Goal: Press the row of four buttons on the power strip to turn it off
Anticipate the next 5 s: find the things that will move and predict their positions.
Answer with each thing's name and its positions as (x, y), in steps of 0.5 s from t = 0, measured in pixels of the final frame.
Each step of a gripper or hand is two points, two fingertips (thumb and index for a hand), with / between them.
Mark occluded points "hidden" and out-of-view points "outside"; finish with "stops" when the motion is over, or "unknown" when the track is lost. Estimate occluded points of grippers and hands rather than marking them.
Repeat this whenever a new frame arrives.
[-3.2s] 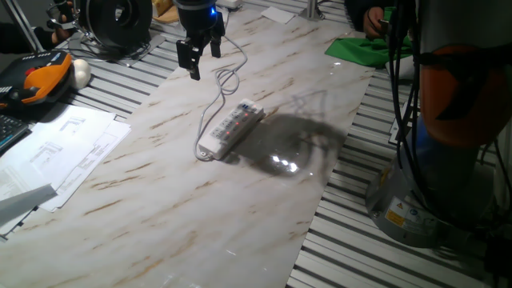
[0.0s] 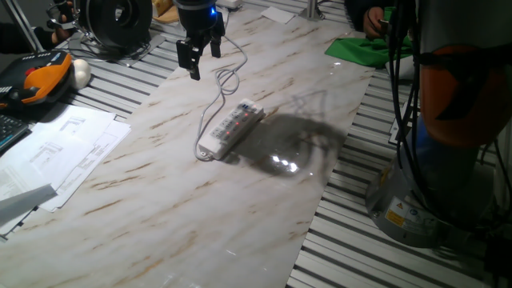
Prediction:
human hand on the left: (70, 18)/(70, 5) (70, 18)/(70, 5) (70, 18)/(70, 5) (70, 18)/(70, 5) (70, 18)/(70, 5) (70, 18)/(70, 5) (69, 18)/(70, 5) (67, 17)/(68, 4) (50, 13)/(53, 3) (41, 10)/(45, 2) (42, 10)/(46, 2)
gripper: (197, 77)/(217, 56) (197, 77)/(217, 56) (202, 78)/(214, 60) (207, 75)/(211, 66) (210, 71)/(210, 70) stops

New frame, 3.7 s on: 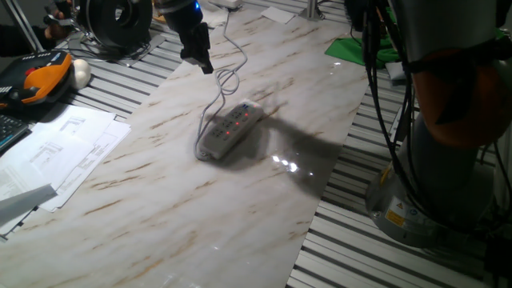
human hand on the left: (66, 16)/(67, 3) (40, 11)/(43, 2) (42, 10)/(46, 2) (42, 10)/(46, 2) (42, 11)/(47, 3) (46, 17)/(51, 7) (50, 22)/(53, 11) (53, 26)/(55, 16) (53, 26)/(55, 16) (51, 24)/(54, 14) (44, 14)/(48, 6)
gripper: (210, 71)/(210, 71) (210, 71)/(210, 71) (210, 71)/(210, 71) (209, 71)/(209, 71) (211, 73)/(211, 73) (219, 89)/(219, 89) (225, 109)/(225, 109) (225, 119)/(225, 119) stops

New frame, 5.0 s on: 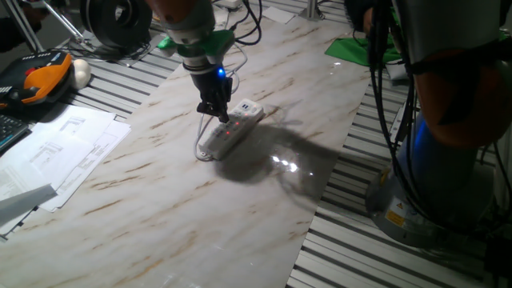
gripper: (225, 120)/(225, 120) (225, 120)/(225, 120) (225, 120)/(225, 120) (225, 120)/(225, 120) (225, 104)/(225, 104) (224, 107)/(224, 107) (224, 107)/(224, 107) (224, 107)/(224, 107) (223, 108)/(223, 108) (217, 120)/(217, 120) (218, 131)/(218, 131)

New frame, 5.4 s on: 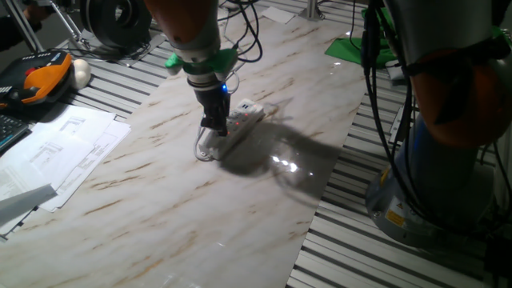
human hand on the left: (46, 15)/(52, 9) (47, 17)/(54, 10) (48, 17)/(55, 11) (48, 16)/(56, 9) (50, 14)/(58, 7) (52, 15)/(62, 9) (53, 13)/(62, 6) stops
gripper: (224, 134)/(224, 134) (227, 136)/(227, 136) (229, 137)/(229, 137) (228, 133)/(228, 133) (231, 125)/(231, 125) (236, 125)/(236, 125) (237, 126)/(237, 126) (239, 113)/(239, 113) (243, 114)/(243, 114) (246, 118)/(246, 118) (246, 118)/(246, 118)

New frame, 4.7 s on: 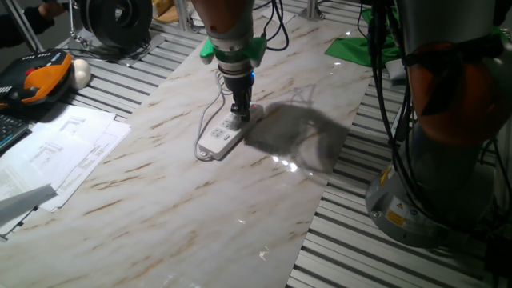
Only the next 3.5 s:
human hand on the left: (56, 14)/(66, 8) (56, 10)/(65, 2) (59, 9)/(68, 3) (59, 10)/(69, 3) (58, 9)/(67, 3) (49, 6)/(56, 1) (40, 5)/(45, 1) (38, 5)/(42, 1)
gripper: (246, 118)/(246, 118) (247, 113)/(247, 113) (251, 107)/(251, 107) (253, 108)/(253, 108) (254, 109)/(254, 109) (242, 104)/(242, 104) (232, 102)/(232, 102) (228, 117)/(228, 117)

